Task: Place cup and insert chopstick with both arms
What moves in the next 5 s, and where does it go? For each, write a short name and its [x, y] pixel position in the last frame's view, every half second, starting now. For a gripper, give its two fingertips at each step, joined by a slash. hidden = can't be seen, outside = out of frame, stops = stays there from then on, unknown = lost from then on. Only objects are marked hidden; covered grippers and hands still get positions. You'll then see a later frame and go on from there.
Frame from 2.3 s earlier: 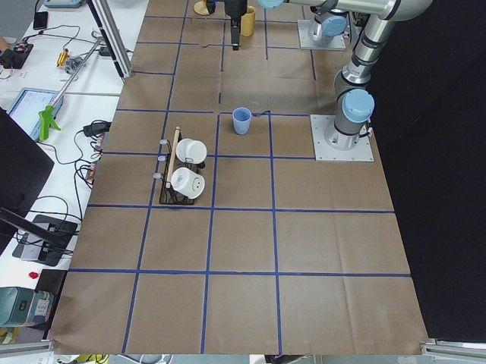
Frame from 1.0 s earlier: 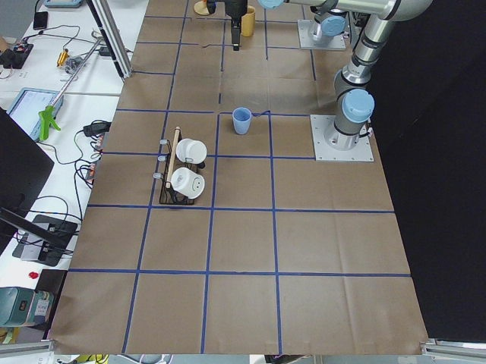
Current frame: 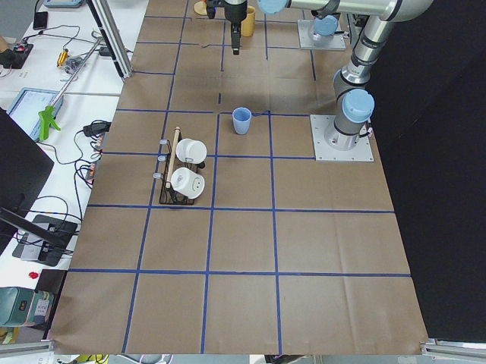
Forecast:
light blue cup: [241, 121] [241, 121] [241, 121] [241, 120] [241, 120] [241, 120] [234, 104] [223, 84] [218, 68] [221, 64] [222, 65]
right gripper: [236, 55]/[236, 52] [239, 76]/[239, 72] [242, 97]/[242, 93] [243, 108]/[243, 104] [242, 111]/[242, 107] [241, 114]/[241, 110] [233, 98]/[233, 95] [224, 77]/[224, 74] [218, 60]/[218, 57] [221, 55]/[221, 52] [221, 49]/[221, 46]

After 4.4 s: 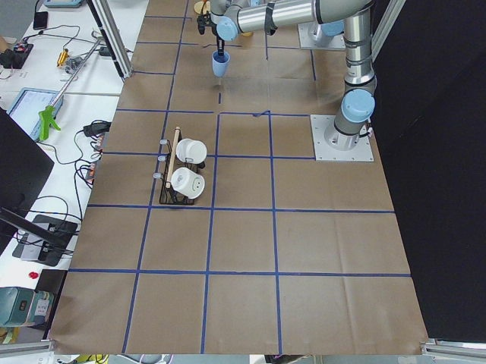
pink chopstick: hidden hidden hidden [231, 2] [225, 16] [219, 31] [213, 46] [215, 50] [216, 53] stops
right gripper: [221, 56]/[221, 53] [221, 51]/[221, 48] [221, 45]/[221, 42] [221, 39]/[221, 36] [222, 44]/[222, 41] [224, 51]/[224, 48] [226, 58]/[226, 54] [227, 59]/[227, 55] [228, 60]/[228, 57] stops

